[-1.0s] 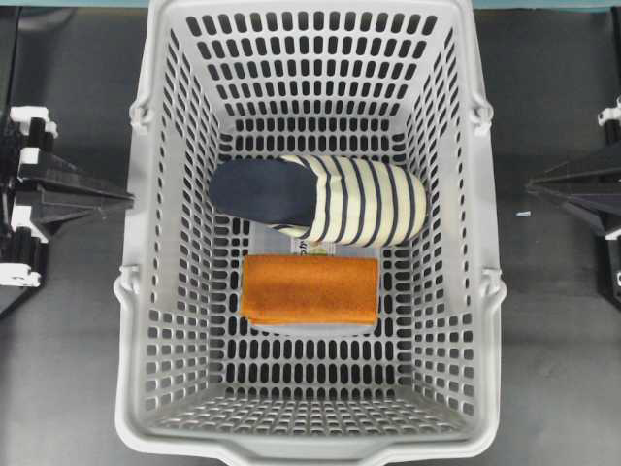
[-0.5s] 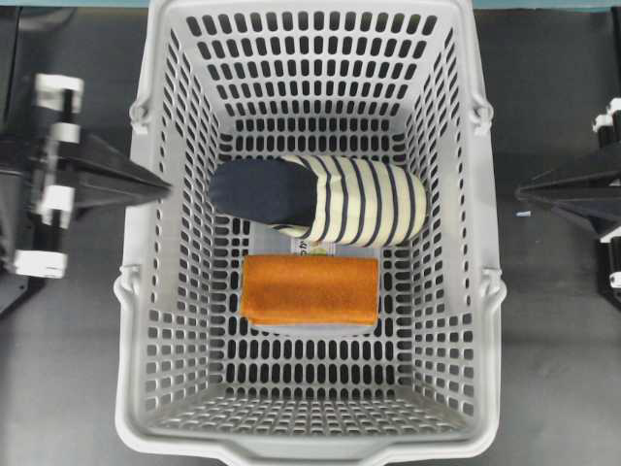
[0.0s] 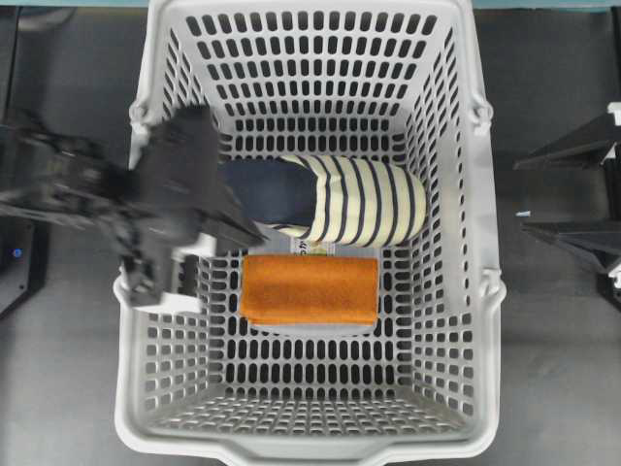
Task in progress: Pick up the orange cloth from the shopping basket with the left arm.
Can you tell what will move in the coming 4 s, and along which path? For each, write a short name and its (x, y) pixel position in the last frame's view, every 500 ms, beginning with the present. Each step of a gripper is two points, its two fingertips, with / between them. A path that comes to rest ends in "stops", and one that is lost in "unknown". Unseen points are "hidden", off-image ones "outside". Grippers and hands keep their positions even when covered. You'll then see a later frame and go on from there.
orange cloth: (310, 289) (310, 289) (310, 289) (310, 286) (311, 269) (307, 234) (307, 227) stops
robot's left gripper: (275, 232)/(274, 242) (337, 241)/(332, 320) (330, 262)/(325, 333) (324, 282)/(321, 315) (328, 267)/(328, 282) (329, 215)/(329, 233) (329, 209)/(329, 227) stops
robot's right gripper: (547, 234)/(540, 152) (560, 227)/(553, 146) (566, 224)/(559, 142) (565, 223)/(558, 141) (565, 222)/(559, 141) (567, 219)/(561, 138) stops

